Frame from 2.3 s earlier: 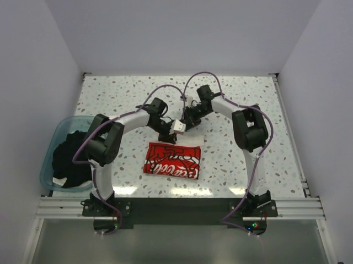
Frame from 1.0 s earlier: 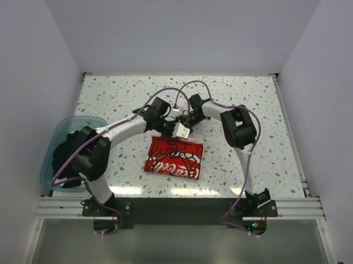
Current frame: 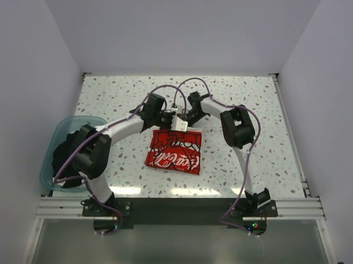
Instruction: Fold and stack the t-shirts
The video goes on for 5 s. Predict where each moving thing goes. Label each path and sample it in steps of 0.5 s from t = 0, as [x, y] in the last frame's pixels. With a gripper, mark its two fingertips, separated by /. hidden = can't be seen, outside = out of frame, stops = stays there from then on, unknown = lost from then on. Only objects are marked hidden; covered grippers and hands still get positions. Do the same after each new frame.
folded white t-shirt with red Coca-Cola print: [175, 151] [175, 151] [175, 151] [175, 151] [176, 151] [177, 148] [177, 145] [178, 145] [178, 145] [180, 144] [184, 142]
robot's left gripper: [178, 122]/[177, 126] [164, 111]/[164, 119] [160, 118]/[160, 126] [159, 124]/[158, 131] [158, 128]/[157, 132] [161, 126]/[161, 126] [165, 122]/[165, 122] stops
robot's right gripper: [175, 140]/[176, 140] [178, 133]/[180, 131] [192, 129]/[195, 127] [194, 129]/[198, 127] [199, 137]/[200, 137] [201, 135]/[202, 134] [202, 132]/[203, 131] [204, 129]/[206, 125] [205, 132]/[205, 132] [208, 128]/[208, 128] [210, 127]/[210, 126]

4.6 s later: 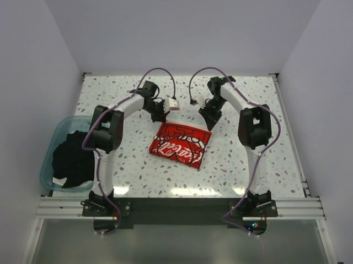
folded white t-shirt with red Coca-Cola print: [180, 144] [184, 141] [184, 136] [184, 136] [184, 136] [183, 137] [183, 137] [183, 137] [183, 136] [187, 131] [188, 131]
robot's left gripper: [165, 122]/[165, 122] [165, 121]/[165, 121] [156, 114]/[159, 120] [173, 133]/[176, 136] [173, 152]/[175, 151] [168, 148]/[170, 148] [167, 153]/[169, 152] [168, 128]/[170, 128] [168, 122]/[171, 120] [144, 91]/[156, 93] [120, 98]/[138, 101]
robot's right gripper: [210, 130]/[210, 130] [210, 126]/[210, 126] [204, 114]/[209, 108] [192, 125]/[195, 124] [190, 146]/[193, 147] [198, 144]/[201, 144] [199, 154]/[201, 155] [199, 133]/[201, 133] [197, 121]/[199, 122] [200, 106]/[209, 105] [178, 134]/[193, 125]

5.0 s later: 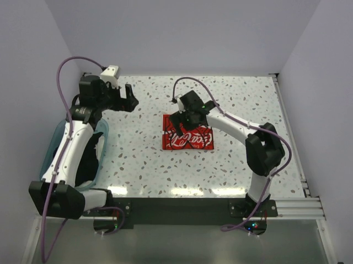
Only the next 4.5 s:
folded white t-shirt with red Coca-Cola print: [188, 131] [193, 126] [240, 108] [246, 107] [246, 107] [248, 104] [251, 98] [254, 94] [255, 91] [255, 91]
robot's left gripper: [120, 98]/[138, 101] [118, 102]/[136, 106] [121, 104]/[138, 108] [122, 104]/[139, 108] [120, 101]/[137, 106] [120, 102]/[137, 107] [119, 103]/[137, 108] [120, 104]/[137, 108] [121, 104]/[138, 109] [126, 108]/[142, 114]
robot's right gripper: [178, 134]/[193, 125] [186, 134]/[201, 127] [234, 115]/[248, 110] [239, 114]/[253, 108] [228, 124]/[246, 121] [226, 122]/[243, 122] [231, 113]/[247, 114] [239, 109]/[255, 109] [236, 109]/[253, 107] [224, 124]/[240, 117]

